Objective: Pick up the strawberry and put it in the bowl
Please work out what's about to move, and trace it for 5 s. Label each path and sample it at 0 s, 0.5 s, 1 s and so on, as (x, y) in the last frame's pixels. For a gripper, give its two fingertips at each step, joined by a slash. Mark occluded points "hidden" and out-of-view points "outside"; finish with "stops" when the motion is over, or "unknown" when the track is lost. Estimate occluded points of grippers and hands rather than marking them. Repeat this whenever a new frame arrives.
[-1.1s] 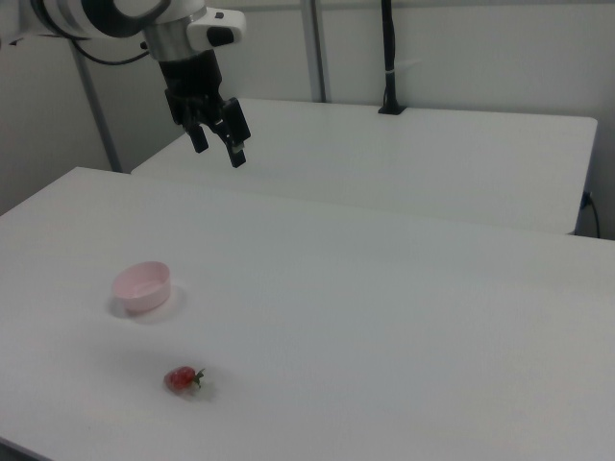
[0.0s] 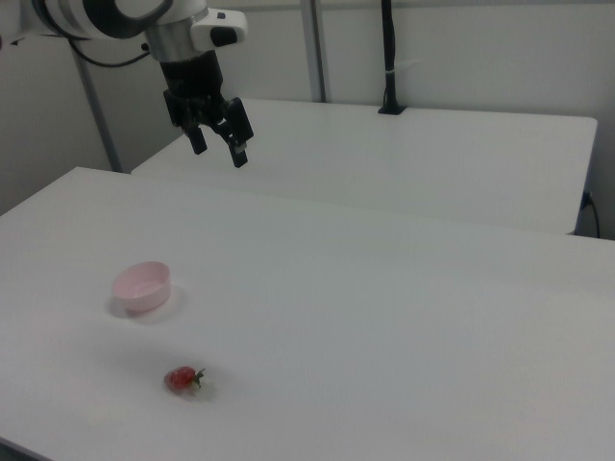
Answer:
red strawberry: (184, 378) (184, 378) (183, 378) (180, 379) (178, 380) (177, 375) (175, 333) (164, 269) (147, 272) (147, 278) (147, 285)
black robot gripper: (200, 152)/(240, 165) (179, 239)/(226, 249) (160, 322)/(213, 330) (160, 342)/(204, 351) (161, 363)/(195, 373) (163, 369)/(191, 380) (163, 327)/(190, 338) (155, 263)/(177, 275) (144, 258)/(162, 269) (157, 224)/(178, 238) (171, 190)/(194, 207)

